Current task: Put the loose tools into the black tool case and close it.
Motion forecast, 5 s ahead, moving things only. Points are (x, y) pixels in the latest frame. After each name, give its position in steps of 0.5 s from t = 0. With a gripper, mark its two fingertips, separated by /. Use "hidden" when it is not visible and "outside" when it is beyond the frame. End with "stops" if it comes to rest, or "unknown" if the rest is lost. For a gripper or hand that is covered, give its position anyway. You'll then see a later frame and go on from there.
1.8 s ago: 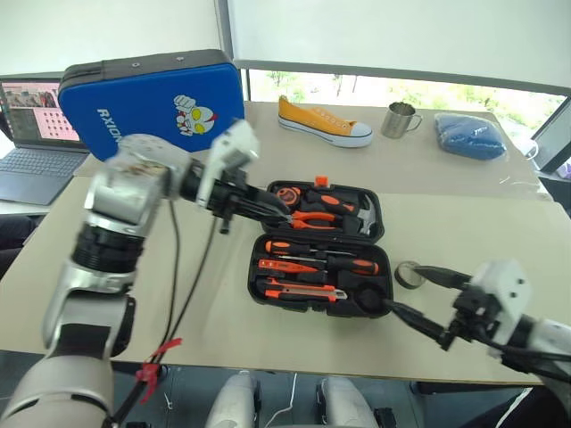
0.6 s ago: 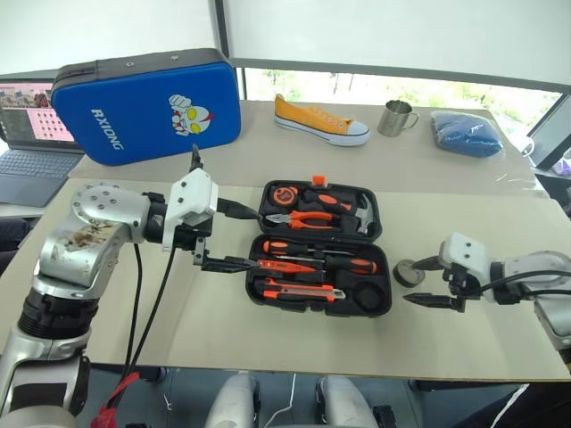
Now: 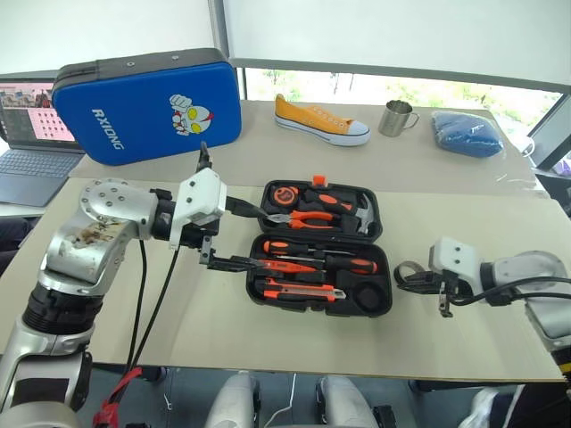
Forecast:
black tape roll: (410, 275) (385, 285) (372, 294) (370, 297) (370, 297) (370, 303) (370, 322) (370, 331) (370, 333) (370, 338) (370, 338)
black tool case with orange latch: (319, 249) (319, 249) (319, 249) (319, 249) (319, 249) (318, 254) (317, 269) (315, 276) (313, 278) (313, 284) (313, 284)
left gripper: (269, 216)/(266, 265) (270, 225)/(267, 274) (272, 226)/(270, 276) (242, 235)/(243, 263) (236, 247)/(237, 256) (246, 264)/(246, 269) (240, 293)/(240, 298) (238, 300)/(237, 305) (238, 292)/(237, 297) (211, 269)/(215, 281) (242, 243)/(243, 250)
right gripper: (402, 279)/(397, 286) (378, 291)/(371, 300) (364, 290)/(360, 317) (400, 271)/(397, 290) (406, 264)/(405, 269) (390, 276)/(390, 282) (392, 304)/(392, 310) (391, 307)/(391, 313) (388, 293)/(388, 300) (399, 279)/(394, 288) (383, 254)/(381, 261)

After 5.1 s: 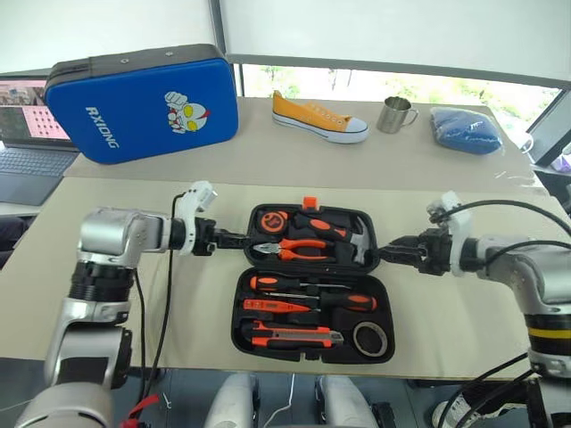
black tape roll: (370, 338) (371, 340) (372, 342) (370, 305) (369, 307) (365, 314) hidden hidden hidden hidden hidden
black tool case with orange latch: (313, 284) (314, 284) (314, 284) (318, 242) (320, 243) (320, 265) (315, 287) (313, 291) (307, 290) stops
left gripper: (252, 238)/(251, 243) (252, 239)/(251, 245) (252, 241)/(251, 246) (252, 212)/(252, 217) (254, 215)/(255, 220) (246, 230)/(250, 236) (181, 227)/(200, 254) (246, 235)/(250, 245) (261, 257)/(260, 261) (277, 276)/(274, 280) (292, 276)/(290, 281)
right gripper: (378, 250)/(377, 255) (377, 251)/(376, 256) (376, 251)/(376, 257) (381, 218)/(380, 223) (385, 225)/(383, 230) (391, 248)/(384, 253) (430, 325)/(418, 365) (388, 347)/(385, 360) (381, 293)/(380, 296) (369, 318)/(368, 321) (345, 331)/(344, 334)

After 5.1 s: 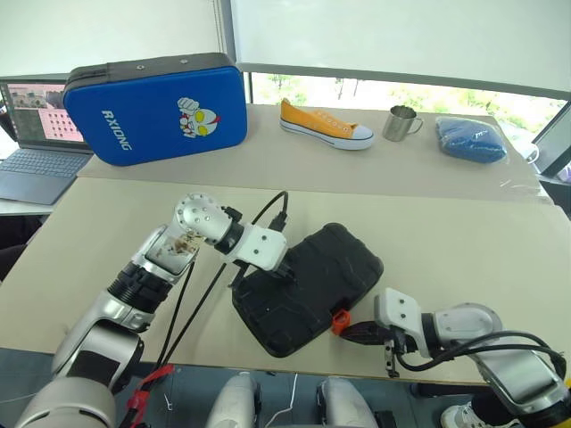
black tool case with orange latch: (306, 290) (302, 287) (297, 281) stops
left gripper: (295, 276)/(293, 280) (295, 268)/(293, 273) (308, 275)/(305, 279) stops
right gripper: (340, 332)/(339, 335) (328, 322)/(327, 326) (331, 303)/(331, 308) (340, 305)/(331, 320) (337, 304)/(323, 322) (334, 304)/(320, 317) (339, 306)/(326, 318) (349, 303)/(331, 332) (348, 325)/(344, 333) (338, 320)/(337, 323) (332, 315)/(331, 319)

